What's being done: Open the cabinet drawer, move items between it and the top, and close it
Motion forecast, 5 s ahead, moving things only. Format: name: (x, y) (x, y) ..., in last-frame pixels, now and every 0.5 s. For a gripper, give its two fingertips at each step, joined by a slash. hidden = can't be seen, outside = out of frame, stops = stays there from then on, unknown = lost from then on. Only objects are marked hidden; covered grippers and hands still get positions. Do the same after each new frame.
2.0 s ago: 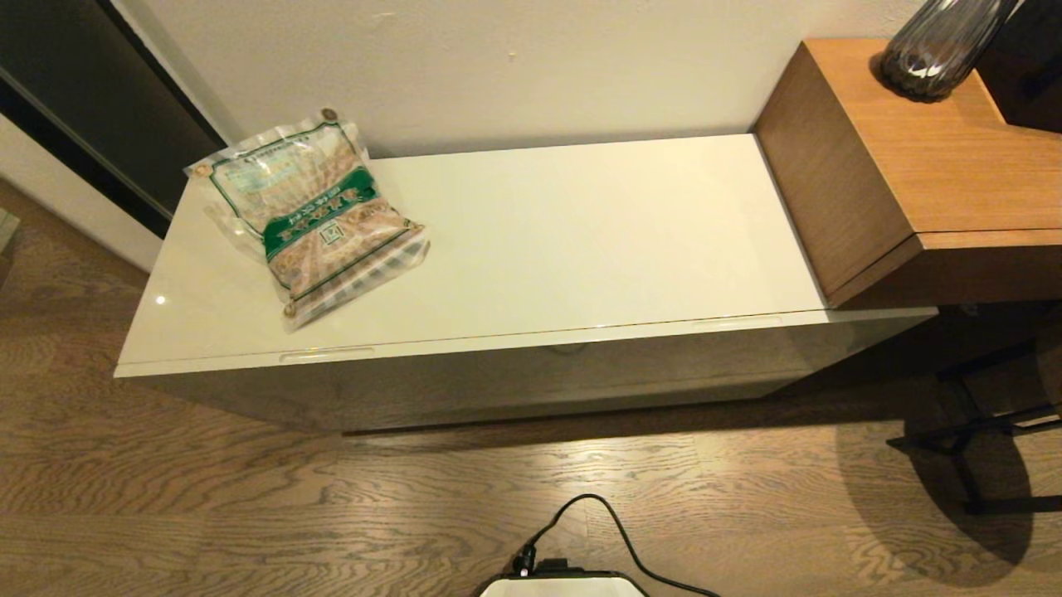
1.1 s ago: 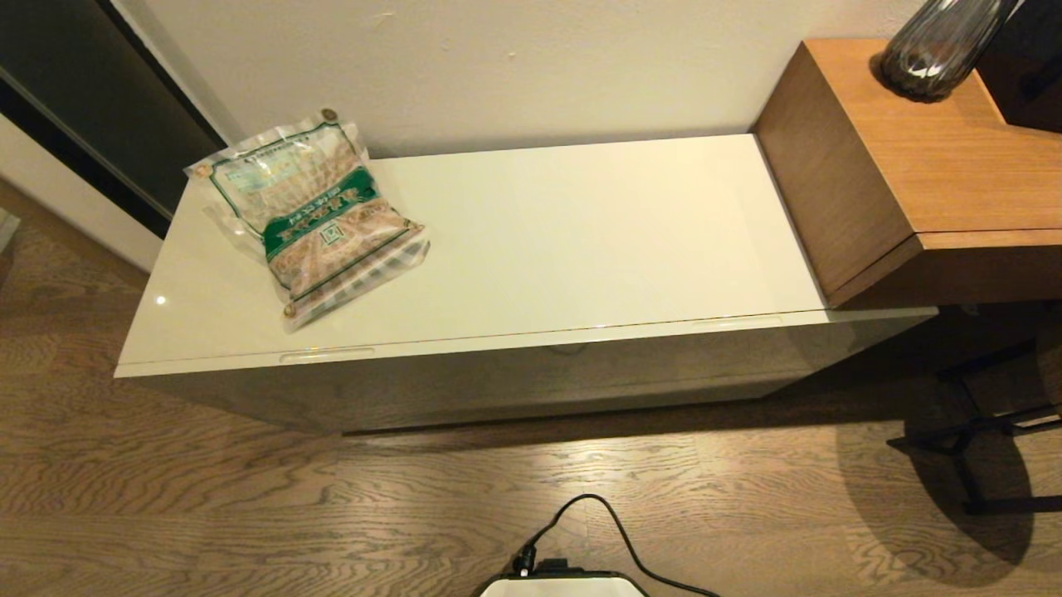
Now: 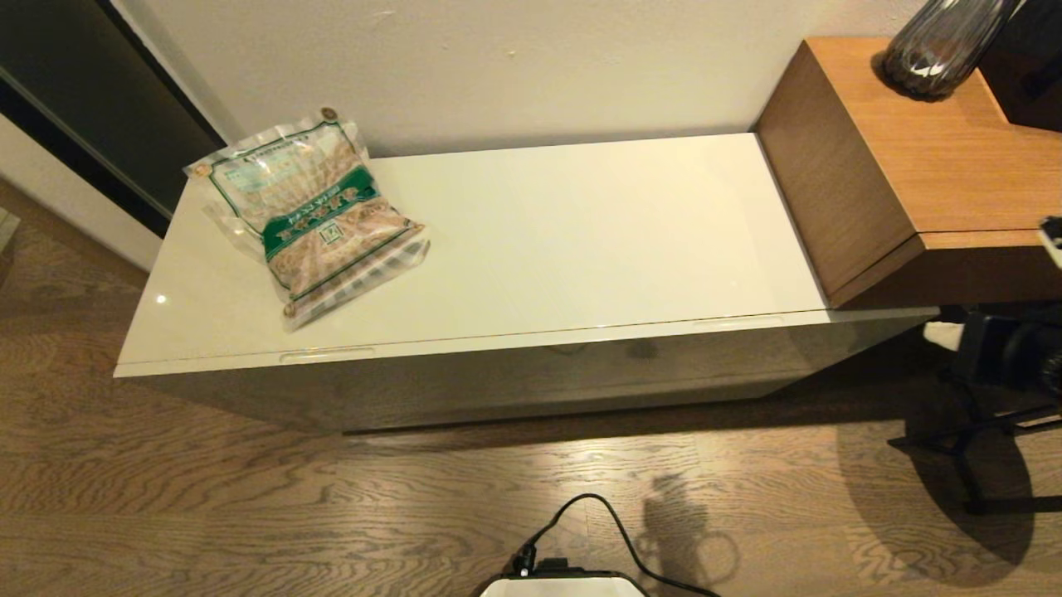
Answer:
glossy white cabinet drawer: (528, 371) (528, 371) (527, 379) (526, 389) (524, 398) (539, 434) (551, 464) stops
robot's right gripper: (917, 333)/(920, 333) (777, 321)/(779, 321) (741, 324)/(743, 324) (738, 353)/(740, 354) (756, 415)/(758, 415) (879, 483)/(882, 484) outside outside outside outside outside

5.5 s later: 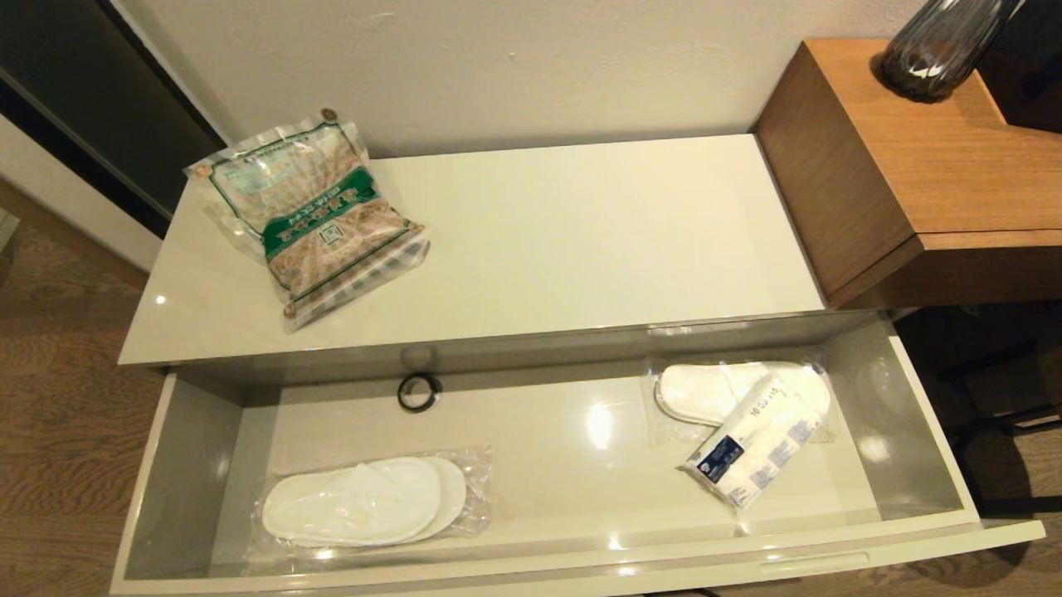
robot's left gripper: outside outside outside outside outside outside outside (119, 316)/(122, 320) (260, 334)/(265, 340) (276, 311)/(305, 356) (320, 287)/(361, 338)

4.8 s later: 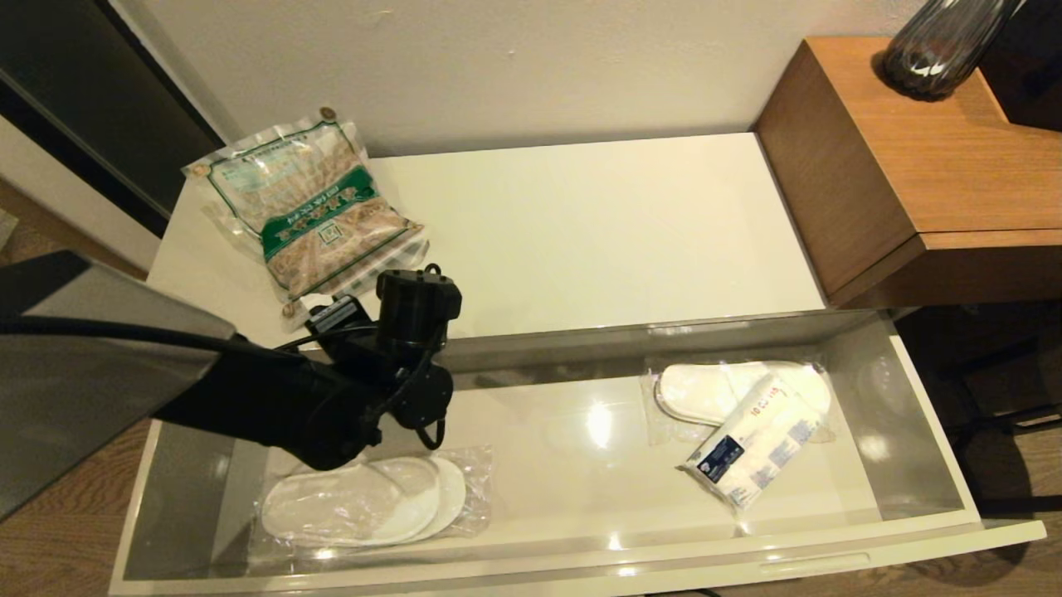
clear food bag with green label: (309, 216) (309, 216) (309, 216) (309, 216) (309, 216) (309, 216) (308, 215) (305, 213) (301, 244) (274, 276) (230, 298)
robot's left gripper: (307, 295)/(344, 346) (324, 277)/(367, 329) (310, 248)/(362, 300) (304, 245)/(356, 291) (330, 254)/(377, 301) (340, 257)/(380, 306) (341, 272)/(361, 296) (334, 255)/(357, 279) (320, 255)/(345, 274) (272, 268)/(296, 282) (187, 263)/(205, 272)

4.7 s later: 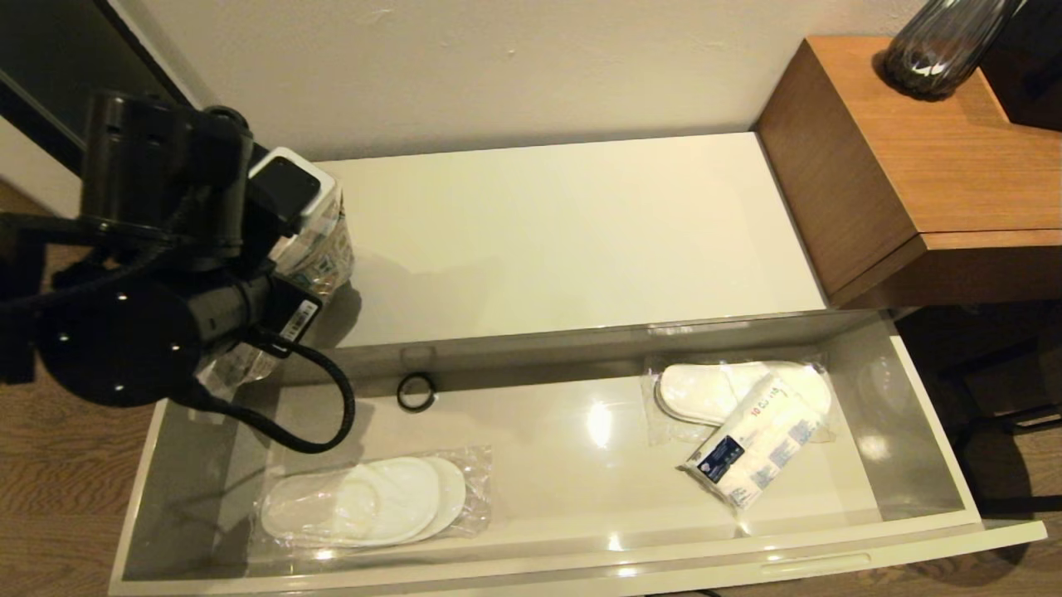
clear food bag with green label: (262, 285) (214, 305) (169, 326) (178, 449) (218, 482) (247, 490) (272, 500) (290, 498) (305, 492) (320, 484) (335, 475)
robot's left gripper: (250, 267)/(273, 280) (154, 261)/(172, 270) (98, 260)/(114, 270) (114, 409)/(126, 417) (149, 484)/(159, 491) (254, 409)/(262, 414) (243, 453)/(250, 455) (269, 452)/(290, 461) (261, 437)/(325, 457) (240, 372)/(339, 399) (121, 359)/(237, 383)

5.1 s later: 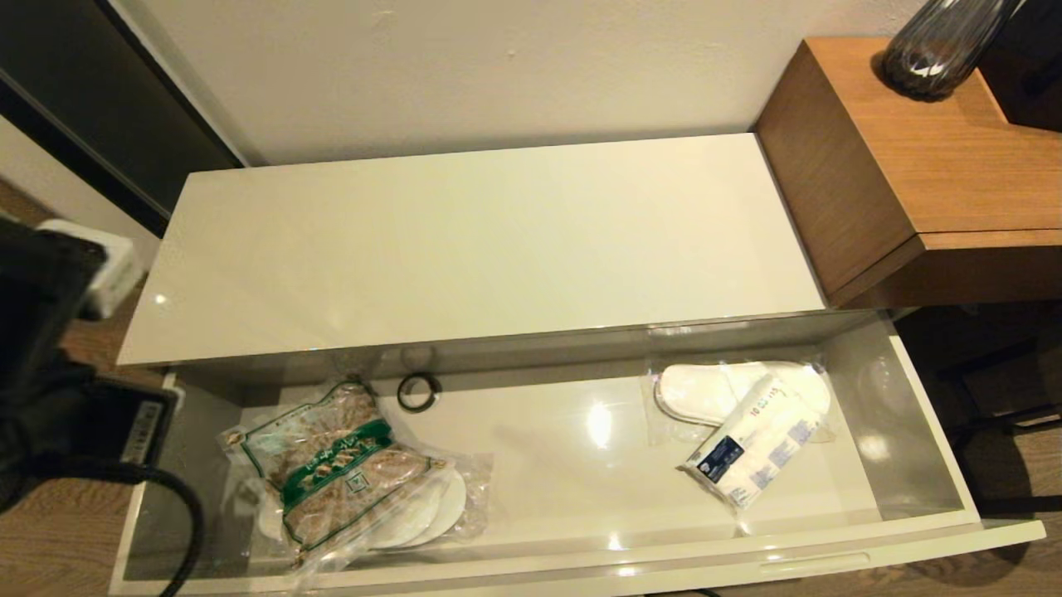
robot's left gripper: (73, 376)/(173, 396) outside outside outside outside outside stops

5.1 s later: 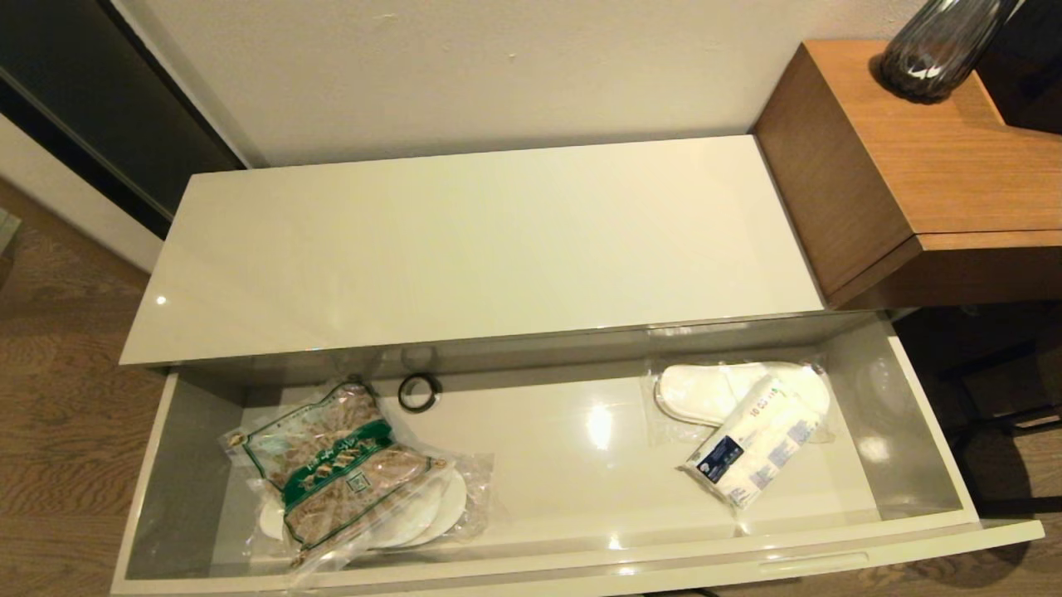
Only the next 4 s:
robot's right gripper: outside outside (1042, 212)/(1044, 213) (817, 290)/(819, 291) (778, 357)/(780, 357) (855, 480)/(858, 481) (842, 456)/(845, 457) (830, 448)/(834, 449) (816, 500)/(819, 501)

